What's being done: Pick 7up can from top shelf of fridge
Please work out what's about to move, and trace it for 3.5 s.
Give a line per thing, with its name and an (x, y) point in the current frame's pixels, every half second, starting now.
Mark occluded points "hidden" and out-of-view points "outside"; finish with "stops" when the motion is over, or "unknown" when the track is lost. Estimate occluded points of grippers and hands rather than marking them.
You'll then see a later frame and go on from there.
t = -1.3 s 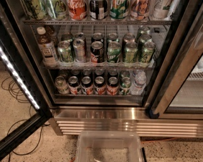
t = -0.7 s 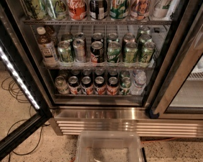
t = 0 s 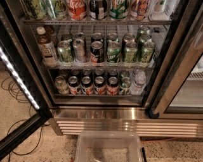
white 7up Zero Sugar can: hidden hidden hidden (169, 1) (170, 2) (164, 4) (161, 10) (160, 13)
white 7up Zero Sugar can: (160, 4) (162, 5) (163, 7) (163, 7) (163, 7) (163, 7) hidden hidden

